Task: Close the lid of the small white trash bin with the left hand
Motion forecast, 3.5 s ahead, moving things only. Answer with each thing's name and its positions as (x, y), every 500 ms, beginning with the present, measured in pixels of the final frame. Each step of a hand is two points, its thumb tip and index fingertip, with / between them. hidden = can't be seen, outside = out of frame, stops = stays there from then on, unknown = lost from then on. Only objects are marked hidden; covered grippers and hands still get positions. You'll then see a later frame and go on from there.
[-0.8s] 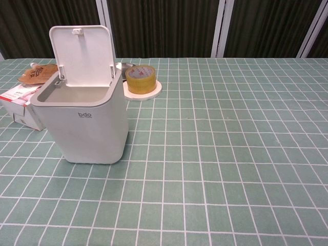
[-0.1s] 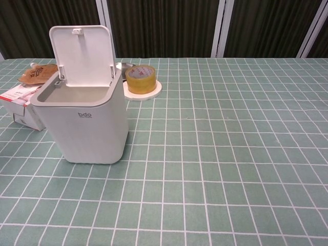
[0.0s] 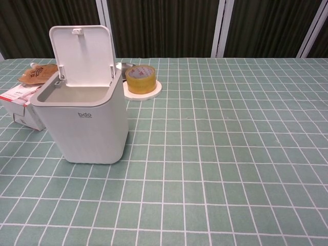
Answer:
white trash bin lid: (84, 56) (84, 56) (84, 56) (82, 56) (73, 66) (78, 82) (80, 84) (81, 84)
left black robot hand: outside (56, 10)/(77, 0) (73, 40)/(96, 24) (65, 48)/(86, 26) (45, 73)/(71, 51) (39, 100)/(73, 81) (39, 100)/(78, 69) outside

